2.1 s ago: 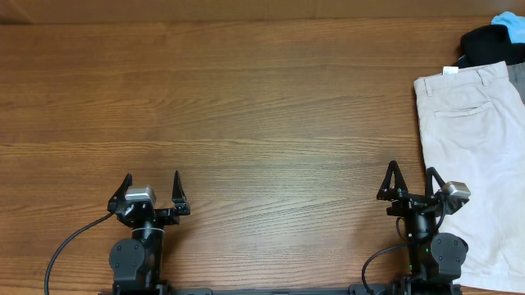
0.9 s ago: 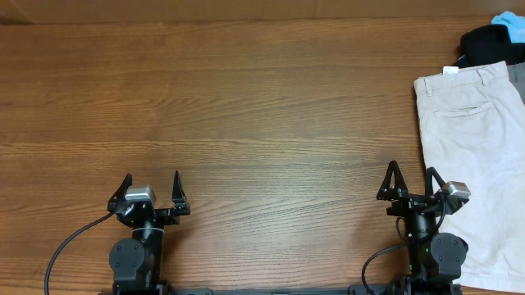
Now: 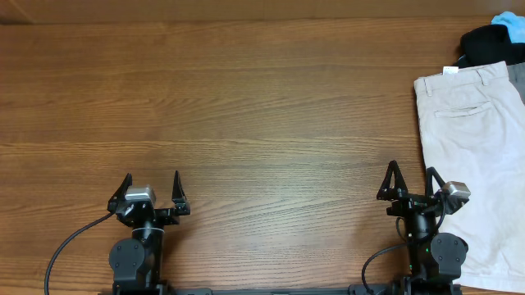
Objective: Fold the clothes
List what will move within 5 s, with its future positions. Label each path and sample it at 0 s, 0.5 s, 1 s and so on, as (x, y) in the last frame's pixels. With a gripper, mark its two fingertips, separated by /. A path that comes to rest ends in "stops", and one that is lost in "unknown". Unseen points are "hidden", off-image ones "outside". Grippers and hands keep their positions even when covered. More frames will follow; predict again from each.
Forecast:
robot's right gripper: (392, 163)/(429, 168) (392, 163)/(429, 168) (381, 165)/(412, 167) (378, 170)/(400, 158) (401, 101)/(444, 103) (402, 77)/(446, 84) (402, 103)/(441, 104) (410, 105)/(444, 104) (425, 107)/(429, 107) (431, 100)/(432, 100) (431, 94)/(439, 95)

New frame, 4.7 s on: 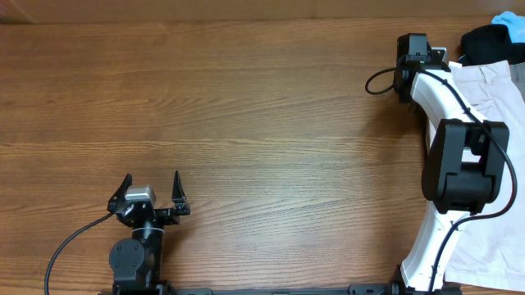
robot's right gripper: (433, 95)/(436, 95) (434, 94)/(436, 95) (432, 94)/(436, 95) (432, 94)/(435, 94) (433, 92)/(439, 92) (422, 89)/(434, 91) (414, 90)/(431, 92) (413, 98)/(423, 99) (412, 100)/(427, 101) (425, 101)/(425, 101) (433, 91)/(433, 91)

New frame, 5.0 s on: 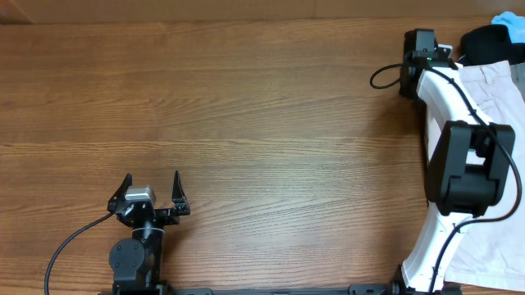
robot's right gripper: (433, 91)/(433, 91) (437, 89)/(437, 89) (444, 87)/(444, 87) (450, 81)/(451, 82) (431, 80)/(446, 84) (413, 92)/(436, 95) (409, 101)/(434, 103) (417, 98)/(439, 99) (431, 101)/(432, 101) (439, 90)/(440, 90) (450, 84)/(450, 84)

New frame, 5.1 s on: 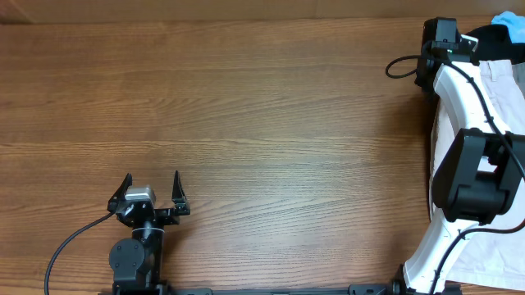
beige shorts: (482, 167) (481, 159) (449, 141) (349, 123) (300, 140) (283, 147) stops
robot's left gripper: (132, 176)/(176, 172) (132, 176)/(176, 172) (132, 176)/(176, 172) (132, 176)/(176, 172) (132, 176)/(176, 172) (132, 176)/(176, 172) (132, 176)/(176, 172) (131, 174)/(176, 171) (161, 158)/(204, 171) (184, 112)/(217, 114) (204, 137)/(210, 136)
robot's right gripper: (450, 84)/(450, 84) (469, 67)/(469, 67) (438, 52)/(439, 53) (278, 62)/(279, 62) (202, 120)/(206, 120) (233, 91)/(259, 92) (350, 96)/(392, 111) (349, 112)/(389, 127) (347, 103)/(389, 120) (351, 102)/(393, 117) (353, 101)/(387, 114)

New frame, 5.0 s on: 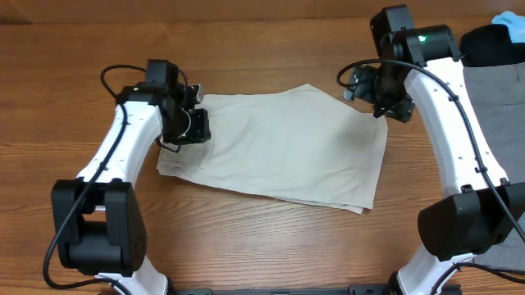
beige shorts: (281, 147) (281, 147) (272, 147) (253, 147) (252, 147) (250, 147) (250, 147) (250, 146) (249, 146) (242, 146) (234, 146)
robot's left gripper: (204, 137)/(210, 136) (196, 145)/(196, 145) (186, 148)/(186, 147) (169, 155)/(169, 155) (167, 162)/(167, 162) (167, 162)/(167, 162) (167, 161)/(168, 160) (166, 160)/(166, 160) (165, 160)/(165, 159) (150, 163)/(151, 161) (150, 164)/(151, 163)
robot's right gripper: (353, 101)/(387, 114) (352, 139)/(353, 139) (341, 167)/(341, 167) (338, 160)/(338, 160) (335, 155)/(336, 155) (329, 151)/(329, 151) (331, 136)/(331, 136) (347, 127)/(347, 127) (355, 122)/(355, 122) (343, 124)/(343, 124) (308, 163)/(308, 163)

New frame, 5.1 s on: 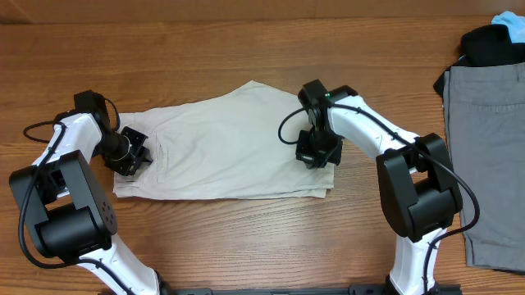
beige shorts: (233, 146) (233, 146) (234, 146) (233, 146) (233, 147) (233, 147) (240, 147) (250, 148) (261, 148) (266, 148) (266, 148)
robot's left gripper: (150, 164)/(151, 163) (149, 167)/(150, 165) (149, 167)/(152, 163) (143, 164)/(143, 164) (122, 169)/(153, 144) (118, 171)/(149, 146) (116, 171)/(147, 146) (120, 174)/(151, 151) (128, 171)/(158, 149) (130, 162)/(160, 141) (139, 148)/(169, 132)
robot's right gripper: (309, 168)/(309, 168) (314, 169)/(314, 169) (339, 165)/(339, 165) (348, 144)/(349, 144) (319, 105)/(321, 106) (307, 125)/(308, 125) (323, 123)/(323, 123) (344, 125)/(344, 125) (347, 131)/(355, 136) (338, 108)/(362, 118) (352, 87)/(384, 98)

